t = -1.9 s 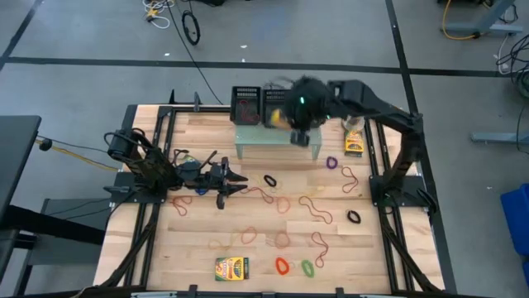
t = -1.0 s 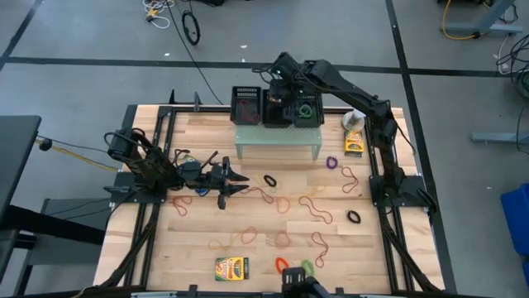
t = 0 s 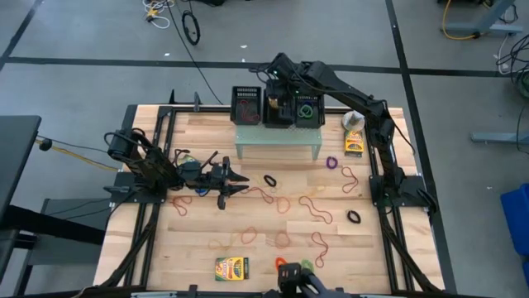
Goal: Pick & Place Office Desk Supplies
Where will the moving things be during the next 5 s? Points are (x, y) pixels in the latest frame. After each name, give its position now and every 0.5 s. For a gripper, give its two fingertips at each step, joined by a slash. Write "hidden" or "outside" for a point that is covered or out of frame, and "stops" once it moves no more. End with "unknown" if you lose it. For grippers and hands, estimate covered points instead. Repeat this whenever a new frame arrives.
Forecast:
red rubber band: (258, 195) (258, 195) (258, 195) (258, 195) (258, 195) (258, 195) (258, 195) (256, 189) (254, 183) (247, 156) (250, 117)
robot's left gripper: (249, 180)/(249, 186) (249, 180)/(249, 186) (249, 180)/(249, 186) (249, 184)/(249, 185) (248, 188)/(248, 189) (256, 191)/(256, 191) (252, 198)/(252, 202) (253, 186)/(256, 195) (251, 190)/(251, 191) (247, 147)/(247, 147) (243, 99)/(243, 99)
robot's right gripper: (279, 100)/(280, 91) (277, 95)/(279, 82) (280, 99)/(281, 92) (275, 126)/(275, 126) (278, 153)/(278, 153) (293, 183)/(294, 182) (292, 198)/(293, 193) (288, 198)/(289, 192) (287, 193)/(289, 187) stops

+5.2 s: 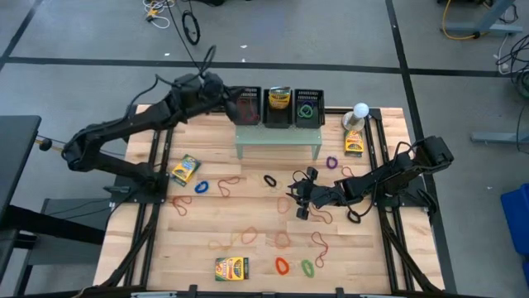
red rubber band: (251, 101) (250, 103) (251, 111) (250, 113) stops
robot's left gripper: (244, 89)/(244, 89) (245, 94)/(245, 94) (248, 99)/(251, 103) (242, 101)/(246, 105) (239, 100)/(243, 104) (243, 135)/(243, 135) (229, 151)/(229, 151) (226, 155)/(226, 155) stops
robot's right gripper: (286, 194)/(288, 187) (286, 194)/(288, 187) (285, 192)/(287, 185) (285, 191)/(287, 185) (281, 190)/(282, 183) (277, 182)/(280, 176) (281, 185)/(281, 184) (303, 210)/(303, 210) (308, 226)/(308, 226) (312, 238)/(313, 235) (347, 219)/(348, 210)

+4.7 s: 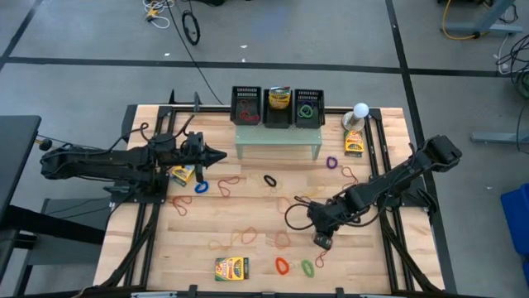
black hair tie: (354, 217) hidden hidden hidden (308, 143) (307, 134) (306, 123) (304, 112) stops
robot's left gripper: (227, 155)/(227, 155) (227, 154)/(227, 155) (227, 155)/(227, 155) (227, 155)/(227, 155) (227, 155)/(227, 155) (227, 155)/(227, 155) (227, 155)/(227, 155) (227, 155)/(227, 155) (227, 154)/(227, 154) (228, 141)/(228, 141) (236, 149)/(236, 150)
robot's right gripper: (317, 236)/(319, 231) (352, 215)/(354, 206) (354, 217)/(356, 210) (342, 211)/(342, 210) (314, 161)/(314, 160) (316, 110)/(316, 109) (309, 112)/(313, 110) (309, 105)/(314, 101) (300, 154)/(300, 154) (313, 185)/(314, 183) (308, 193)/(310, 187)

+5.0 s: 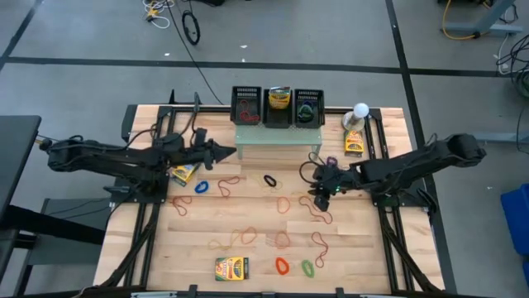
small orange rubber band: (283, 204) (283, 204) (279, 191) (274, 177) (270, 164) (266, 153) (262, 141) (257, 117) (253, 107) (250, 108) (246, 106)
robot's left gripper: (236, 149)/(236, 150) (238, 166)/(238, 166) (232, 173)/(232, 173) (239, 169)/(239, 171) (259, 163)/(262, 168) (272, 160)/(273, 163) (266, 152)/(266, 152) (248, 106)/(248, 106) (252, 104)/(254, 106) (248, 105)/(253, 108) (241, 100)/(247, 105)
robot's right gripper: (308, 193)/(310, 187) (288, 201)/(291, 195) (284, 197)/(285, 196) (279, 177)/(279, 177) (275, 159)/(275, 159) stops

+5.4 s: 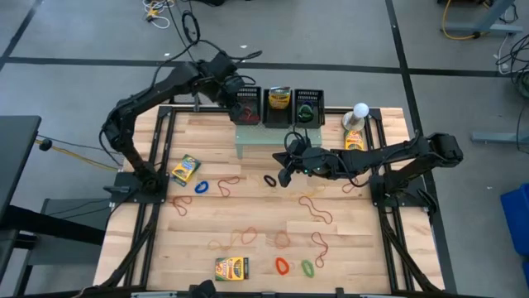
red rubber band: (227, 185) (227, 185) (227, 185) (227, 185) (227, 185) (226, 175) (225, 142) (243, 106) stops
robot's left gripper: (239, 105)/(244, 112) (234, 139)/(234, 140) (223, 175)/(223, 176) (219, 179)/(223, 185) (221, 182)/(222, 183) (223, 176)/(223, 176) (226, 135)/(226, 135) (242, 92)/(242, 92) (245, 98)/(247, 100) (234, 97)/(240, 101) (232, 142)/(232, 142)
robot's right gripper: (273, 155)/(273, 155) (282, 166)/(282, 166) (288, 180)/(288, 180) (288, 176)/(288, 176) (288, 174)/(288, 174) (287, 174)/(287, 174) (287, 173)/(287, 173) (287, 172)/(287, 171) (287, 172)/(287, 172) (290, 173)/(290, 173) (323, 175)/(323, 175)

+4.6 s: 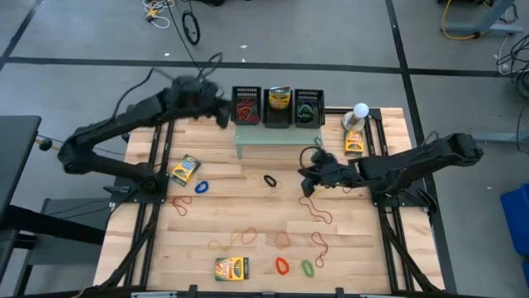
green hair tie: (308, 268) (308, 268) (308, 268) (308, 268) (308, 268) (308, 268) (298, 247) (312, 153) (312, 112) (311, 116) (309, 119)
robot's left gripper: (232, 103)/(236, 107) (231, 148)/(231, 148) (230, 158)/(230, 158) (231, 161)/(231, 161) (231, 162)/(231, 163) (231, 163)/(231, 163) (231, 163)/(231, 163) (231, 160)/(231, 160) (232, 161)/(232, 161) stops
robot's right gripper: (298, 171)/(298, 171) (320, 181)/(320, 181) (310, 226)/(311, 226) (305, 258)/(308, 253) (308, 263)/(310, 257) (306, 264)/(307, 259) (299, 239)/(299, 239) (315, 148)/(316, 148) (318, 108)/(319, 108) (313, 110)/(321, 107) (308, 163)/(308, 163)

